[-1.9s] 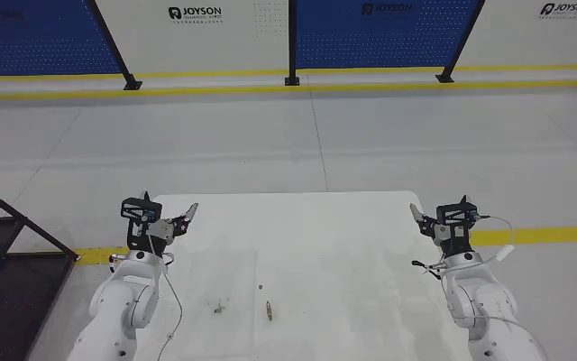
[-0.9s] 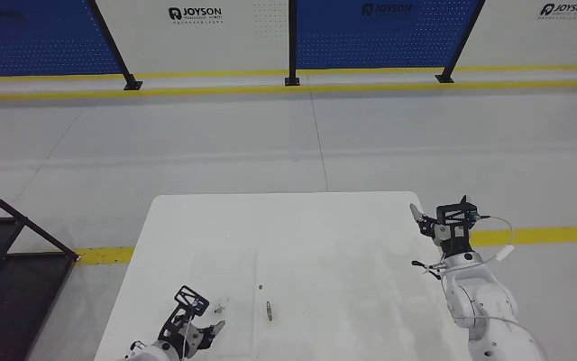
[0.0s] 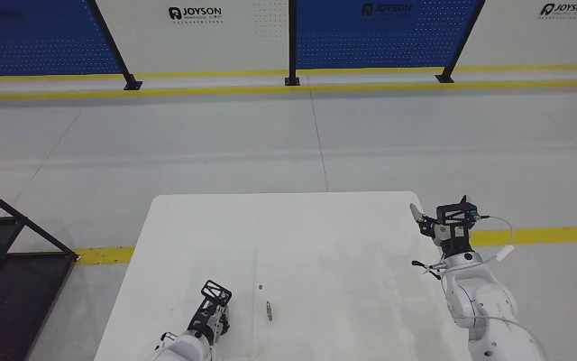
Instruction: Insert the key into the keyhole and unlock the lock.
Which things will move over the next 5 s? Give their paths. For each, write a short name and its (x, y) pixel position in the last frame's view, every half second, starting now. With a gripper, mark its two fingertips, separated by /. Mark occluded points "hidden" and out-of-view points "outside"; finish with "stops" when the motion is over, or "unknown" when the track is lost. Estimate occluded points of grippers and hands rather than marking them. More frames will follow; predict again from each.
small silver key: hidden hidden hidden (204, 267) (202, 267) (202, 267) (202, 267) (202, 267) (203, 263) (206, 260) (215, 259)
brass padlock: (269, 310) (269, 310) (269, 310) (269, 310) (269, 310) (269, 310) hidden hidden hidden (286, 279) (304, 260)
robot's left gripper: (218, 302)/(232, 310) (220, 301)/(220, 301) (215, 286)/(215, 286) (207, 262)/(207, 262) (201, 260)/(201, 260) (201, 260)/(201, 260) (201, 260)/(201, 260) (201, 260)/(201, 260) (201, 259)/(201, 259) (204, 252)/(204, 252) (213, 252)/(213, 252)
robot's right gripper: (406, 206)/(464, 198) (406, 206)/(464, 198) (406, 205)/(464, 198) (390, 212)/(448, 200) (312, 304)/(357, 262) (272, 357)/(307, 302) (259, 339)/(292, 294) (259, 318)/(274, 300) (262, 299)/(263, 298) (282, 272)/(282, 272) (298, 252)/(298, 251)

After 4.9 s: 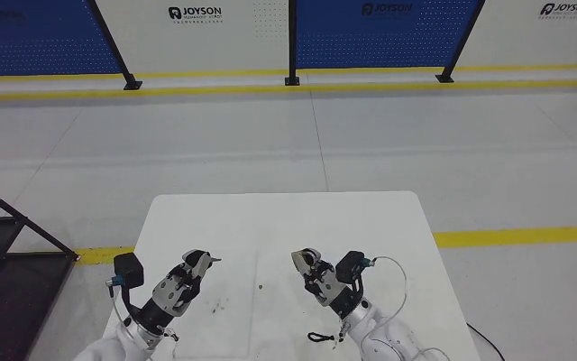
small silver key: (213, 259) (224, 261) (231, 260) (235, 261) (238, 263) (247, 264) (257, 263) (262, 260) stops
brass padlock: (302, 260) (312, 259) (313, 257) (297, 258) (287, 259) stops
robot's left gripper: (210, 252)/(211, 252) (224, 254)/(224, 254) (226, 254)/(226, 254) (228, 253)/(228, 253) (226, 254)/(226, 255) (238, 258)/(238, 258) (249, 255)/(249, 255) (253, 252)/(253, 253) (252, 253)/(252, 253) (255, 254)/(255, 254) (258, 254)/(258, 254)
robot's right gripper: (295, 254)/(296, 253) (306, 252)/(307, 251) (307, 251)/(308, 250) (285, 254)/(285, 253) (278, 250)/(278, 250) stops

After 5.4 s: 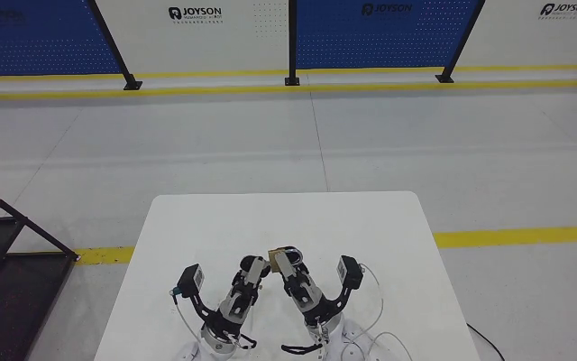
robot's left gripper: (262, 256)/(262, 256) (256, 250)/(257, 265) (260, 254)/(260, 259) (263, 257)/(263, 258) (266, 261)/(266, 261) (270, 264)/(270, 264) (274, 265)/(274, 265) (273, 265)/(274, 266) (273, 265)/(274, 266) (276, 267)/(277, 267) (246, 249)/(281, 282)

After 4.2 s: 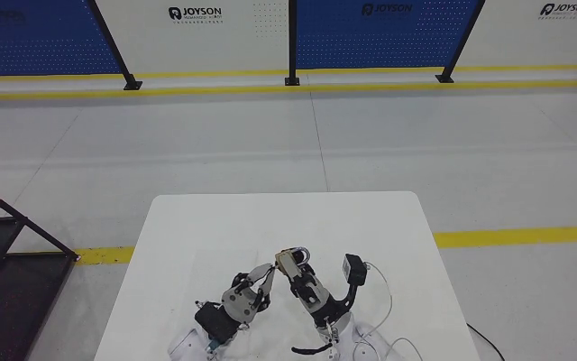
small silver key: (278, 264) (278, 263) (278, 263) (277, 264) (276, 265) (274, 266) (274, 267) (275, 266) (269, 269) (227, 299) (223, 310)
brass padlock: (290, 260) (291, 259) (292, 258) (291, 259) (289, 260) (288, 261) (288, 261) (289, 260) (282, 263) (234, 288) (227, 302)
robot's left gripper: (274, 266)/(275, 266) (272, 264)/(273, 265) (233, 246)/(280, 293) (249, 252)/(275, 283) (267, 262)/(274, 271) (266, 261)/(275, 272) (273, 268)/(274, 269) (269, 265)/(274, 270) (226, 252)/(259, 299) (171, 248)/(195, 286) (155, 252)/(179, 285)
robot's right gripper: (280, 253)/(280, 253) (281, 253)/(281, 253) (282, 251)/(282, 251) (281, 250)/(281, 250) (280, 252)/(280, 251) (277, 254)/(278, 253) (277, 255)/(277, 254) (278, 255)/(278, 254) (275, 253)/(275, 253) (223, 287)/(224, 287) (211, 317)/(212, 316)

